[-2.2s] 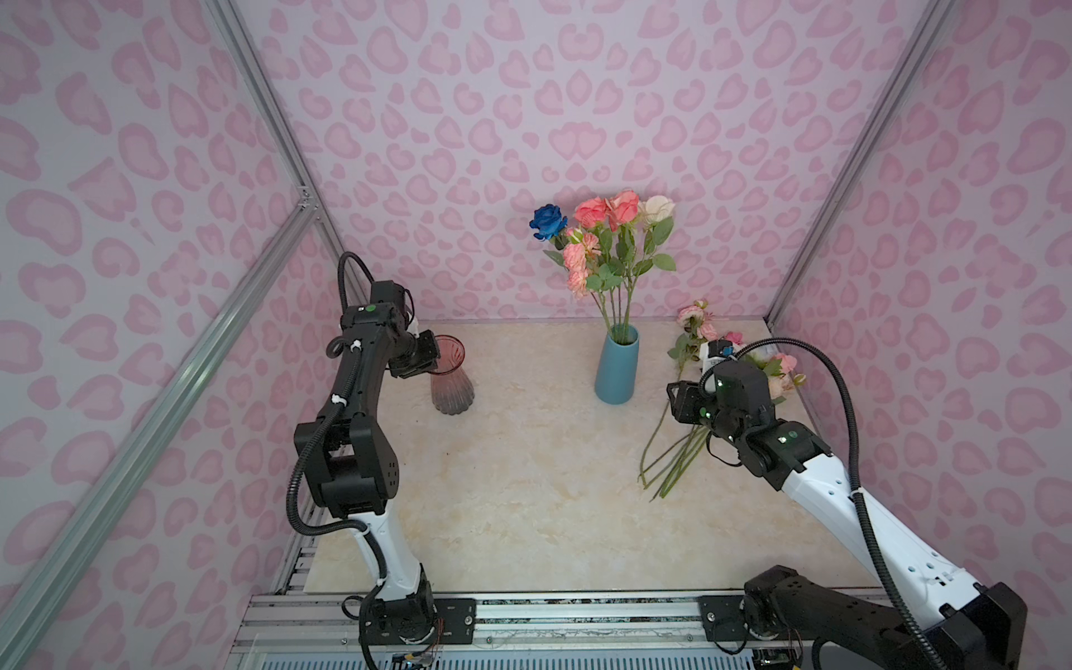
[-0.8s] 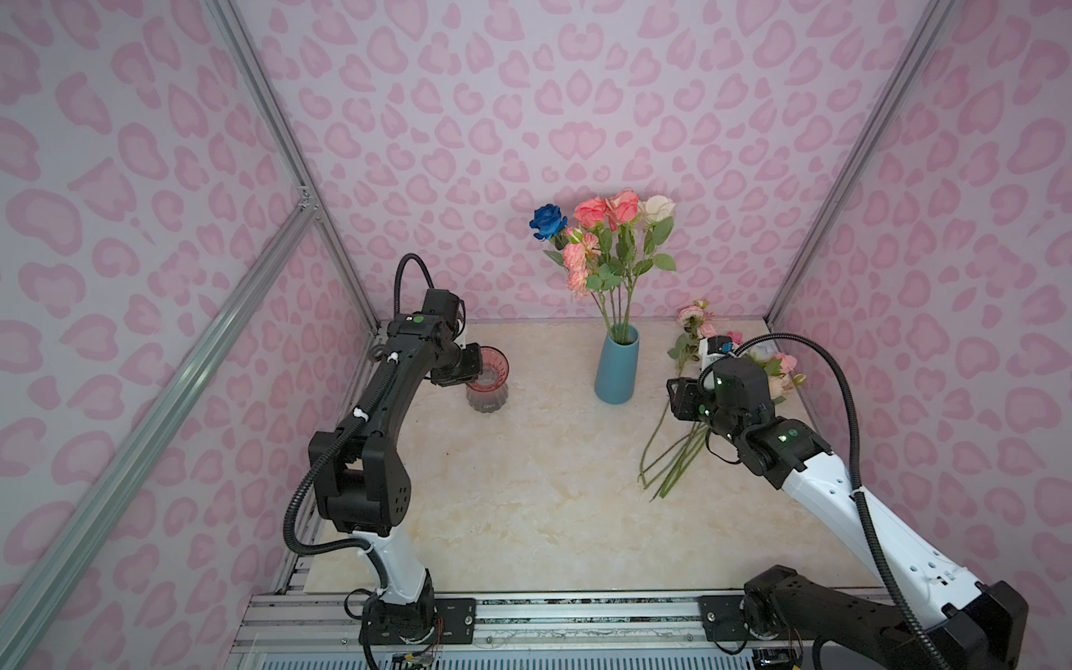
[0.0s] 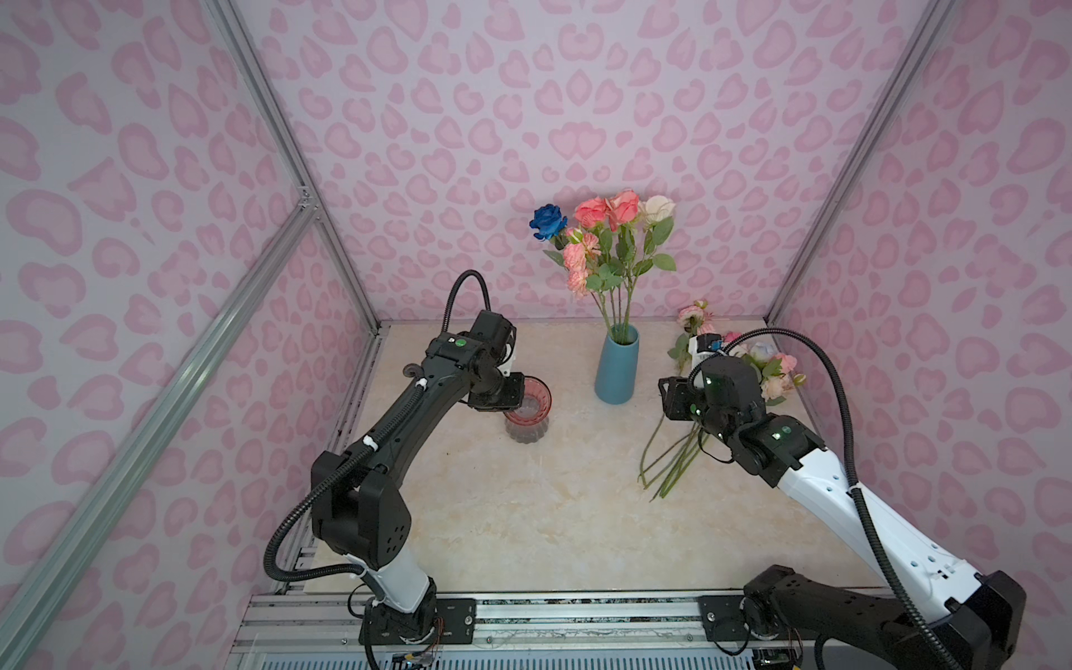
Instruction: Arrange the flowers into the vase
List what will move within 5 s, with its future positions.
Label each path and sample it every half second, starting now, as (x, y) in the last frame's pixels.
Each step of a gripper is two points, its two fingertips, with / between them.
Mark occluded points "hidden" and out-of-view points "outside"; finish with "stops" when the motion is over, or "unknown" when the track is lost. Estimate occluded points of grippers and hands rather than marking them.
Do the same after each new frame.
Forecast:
red ribbed glass vase: (528, 409) (552, 429) (571, 446) (584, 450) stops
pink peony stem with bud: (680, 374) (680, 374) (680, 374) (680, 374) (680, 374) (680, 374) (680, 374) (680, 374) (693, 356) (706, 338) (726, 296)
robot's left gripper: (513, 407)/(519, 407) (539, 426)/(545, 426) (559, 438)/(564, 439) (572, 439)/(578, 440) (569, 424)/(582, 427) (560, 386)/(589, 393) (463, 421)/(500, 419) (450, 454)/(486, 443) (458, 443)/(494, 432) stops
robot's right gripper: (660, 382)/(679, 383) (658, 388)/(678, 389) (663, 392)/(683, 392) (666, 397)/(686, 397) (668, 393)/(689, 393) (669, 386)/(692, 386) (678, 378)/(700, 383) (674, 368)/(687, 372) (680, 366)/(680, 366) (694, 342)/(695, 342) (718, 326)/(719, 326)

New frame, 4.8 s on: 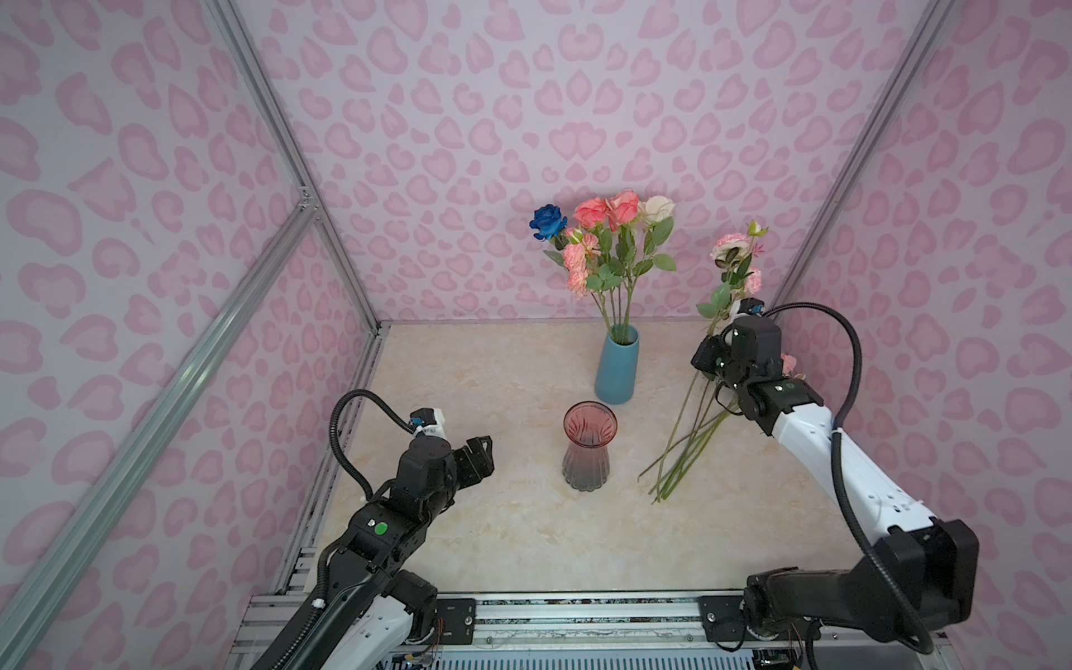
pink peony stem with bud: (714, 328) (740, 259) (716, 219) (686, 237) (646, 320) (647, 330) stops
robot's left gripper: (456, 452)/(490, 439) (471, 448)/(503, 437) (472, 455)/(503, 444) (473, 457)/(504, 446) (480, 457)/(511, 446) (482, 456)/(512, 445) (484, 455)/(514, 444) (485, 446)/(516, 436) (501, 452)/(531, 443) (513, 457)/(542, 450) (515, 453)/(545, 446)
robot's right gripper: (705, 341)/(706, 341) (712, 297)/(713, 298) (685, 254)/(686, 254) (656, 282)/(656, 282) (620, 354)/(627, 354) (616, 360)/(632, 360) (616, 364)/(641, 363) (659, 379)/(685, 379) (715, 394)/(720, 396) (697, 403)/(705, 407) (699, 401)/(699, 401)

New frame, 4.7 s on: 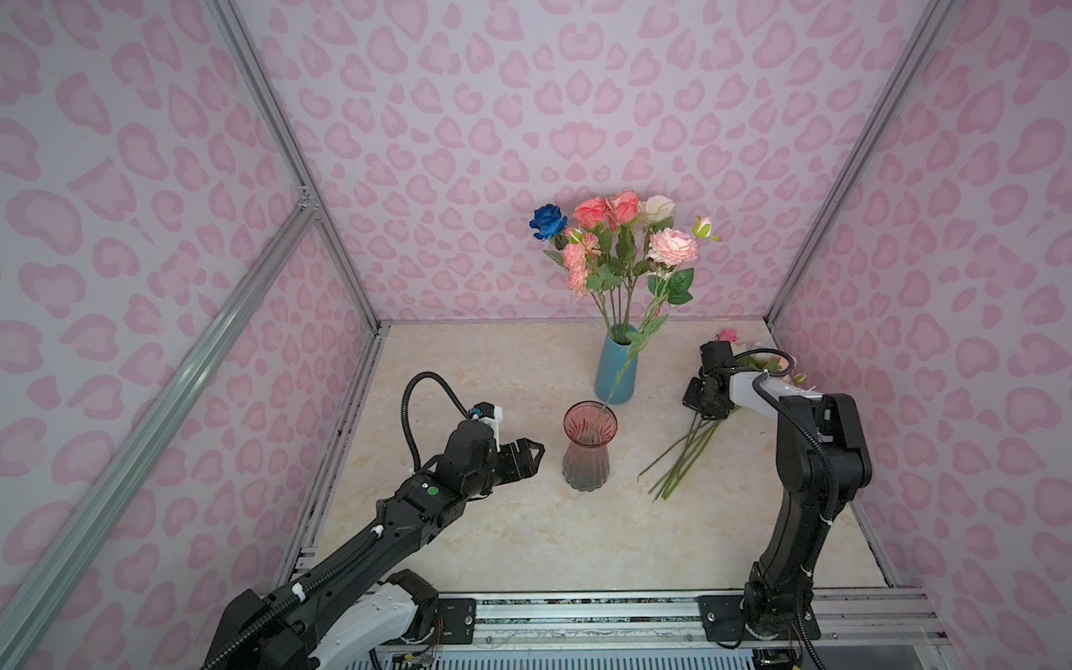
hot pink rose: (697, 410) (713, 374) (735, 335) (724, 268) (618, 260) (604, 313) (605, 358) stops
robot's left gripper: (514, 456)/(544, 449) (514, 447)/(544, 441) (487, 441)/(519, 434) (463, 458)/(497, 441) (459, 466)/(491, 450) (460, 472)/(492, 455) (464, 473)/(497, 455) (466, 466)/(500, 449) (473, 460)/(508, 444) stops
robot's right gripper: (697, 405)/(698, 406) (700, 386)/(701, 386) (719, 354)/(720, 354) (683, 330)/(683, 329) (597, 320)/(597, 320) (593, 354)/(593, 354) (590, 382)/(598, 379) (604, 382)/(618, 376) (726, 385)/(741, 392) (698, 396)/(714, 404) (700, 401)/(700, 401)

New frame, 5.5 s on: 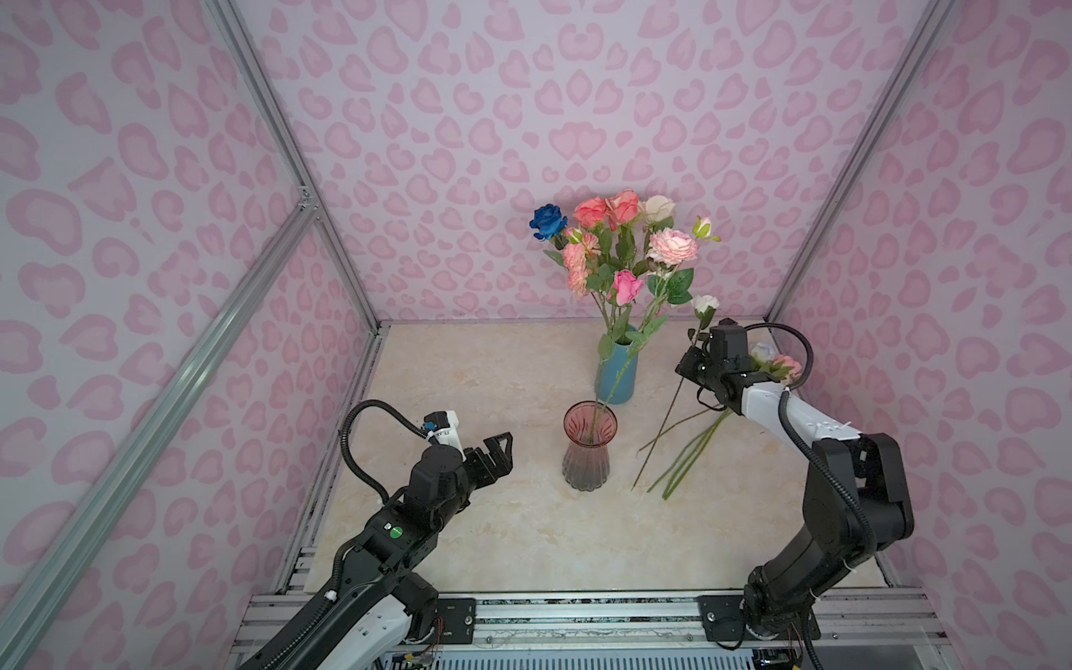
white rose: (680, 382) (678, 367) (715, 362) (686, 307) (649, 294) (602, 342) (596, 366) (591, 370) (572, 359) (559, 357) (558, 357)
robot's left gripper: (474, 450)/(510, 436) (471, 453)/(507, 439) (477, 441)/(507, 432) (493, 438)/(514, 430) (498, 440)/(520, 431) (499, 444)/(523, 434) (502, 445)/(527, 435) (504, 441)/(529, 432) (507, 438)/(533, 431) stops
robot's right gripper: (685, 361)/(685, 361) (681, 346)/(681, 346) (713, 354)/(714, 354) (696, 310)/(697, 309) (645, 271)/(646, 271) (594, 348)/(595, 348) (589, 372)/(598, 367) (576, 380)/(592, 371) (596, 378)/(614, 367) (722, 365)/(737, 369) (736, 384)/(742, 389)

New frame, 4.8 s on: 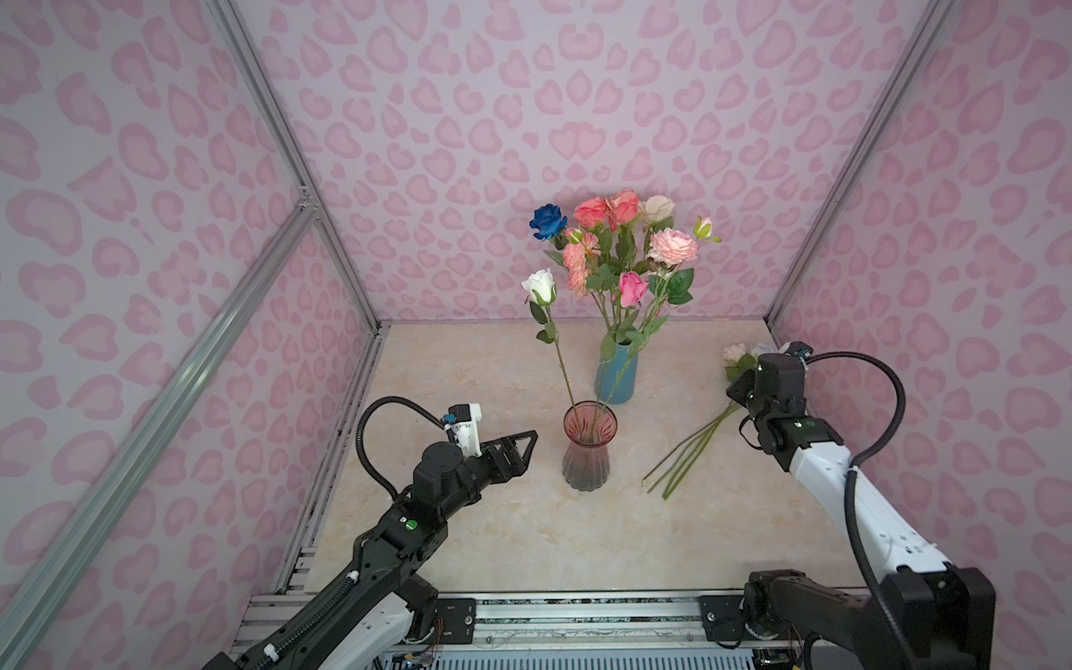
light pink rose: (730, 410) (730, 410) (730, 410) (728, 409) (724, 393) (716, 350) (702, 314) (680, 283) (623, 281) (595, 345) (600, 368)
robot's left gripper: (507, 441)/(536, 435) (510, 447)/(540, 441) (514, 443)/(545, 438) (514, 443)/(544, 438) (512, 441)/(542, 436) (494, 438)/(526, 432) (458, 455)/(489, 434) (458, 459)/(487, 438) (463, 459)/(493, 441) (471, 460)/(502, 442) (475, 456)/(506, 439)
robot's right gripper: (744, 375)/(756, 382) (743, 394)/(749, 399) (737, 401)/(739, 402) (735, 402)/(735, 403) (730, 382)/(730, 383) (729, 341)/(730, 341) (717, 314)/(718, 314) (672, 273)/(673, 273) (618, 276)/(619, 276) (594, 350)/(597, 349) (597, 357)/(612, 350)

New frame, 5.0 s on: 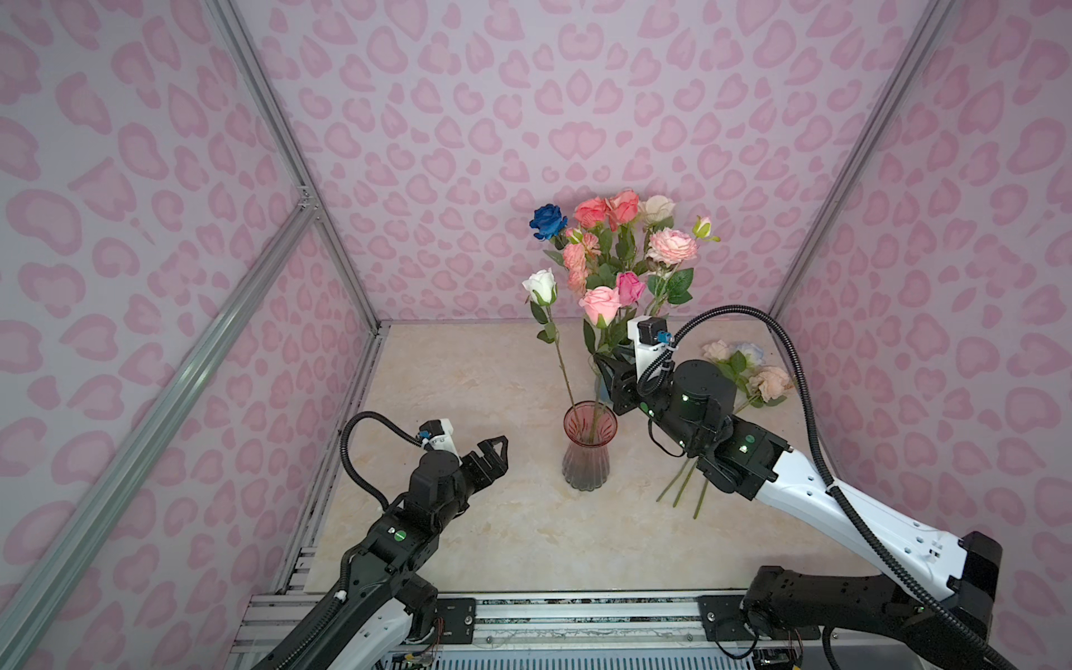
pale blue rose: (720, 419) (720, 419) (720, 419) (720, 419) (722, 407) (728, 373) (733, 338) (733, 289) (676, 272) (598, 299) (586, 345)
robot's left gripper: (474, 456)/(505, 439) (479, 449)/(511, 433) (489, 447)/(520, 431) (502, 452)/(534, 438) (513, 452)/(545, 439) (513, 451)/(545, 439) (504, 443)/(537, 433) (440, 447)/(471, 431) (452, 453)/(482, 437) stops
robot's right gripper: (596, 356)/(611, 350) (629, 365)/(649, 358) (721, 365)/(735, 369) (728, 398)/(733, 402) (714, 416)/(722, 422) (713, 415)/(714, 415) (701, 365)/(701, 365) (717, 337)/(718, 337) (643, 299)/(643, 299) (598, 342)/(598, 342) (591, 374)/(597, 372)

